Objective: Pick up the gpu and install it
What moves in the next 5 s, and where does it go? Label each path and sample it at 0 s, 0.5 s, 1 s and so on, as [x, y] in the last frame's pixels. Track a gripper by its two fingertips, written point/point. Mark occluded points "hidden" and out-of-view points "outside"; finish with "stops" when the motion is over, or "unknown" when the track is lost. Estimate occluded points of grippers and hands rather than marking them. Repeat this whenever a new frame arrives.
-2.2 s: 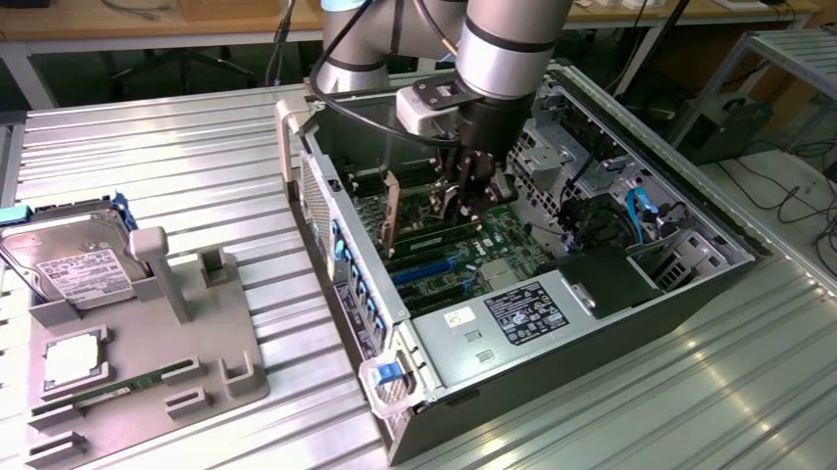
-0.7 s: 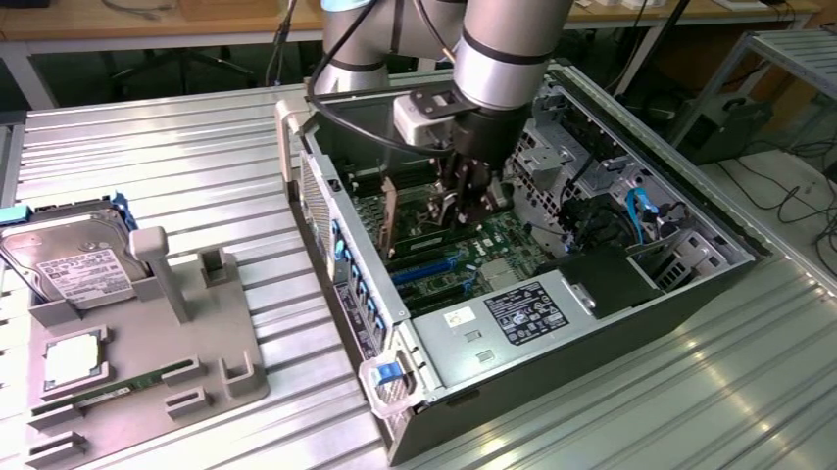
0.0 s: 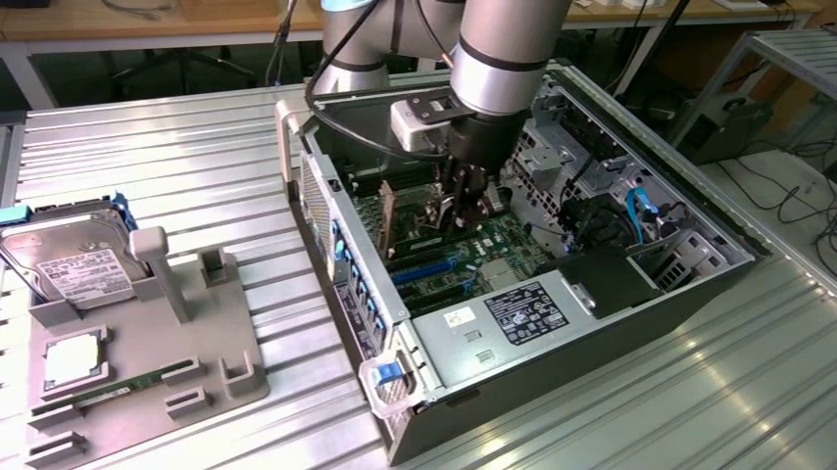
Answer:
graphics card with metal bracket: [439, 215] [439, 218] [436, 223] [430, 228] [428, 233] [426, 237] [424, 242] [421, 244] [419, 247] stops
gripper: [449, 219]/[456, 230] [448, 222]/[455, 233] [448, 224]/[455, 235] [442, 231]/[449, 242] [439, 236]/[445, 247] [437, 240]/[443, 251] [437, 244]/[443, 255] [434, 247]/[441, 258] [431, 249]/[437, 261] [430, 253]/[436, 264] [428, 256]/[434, 267]

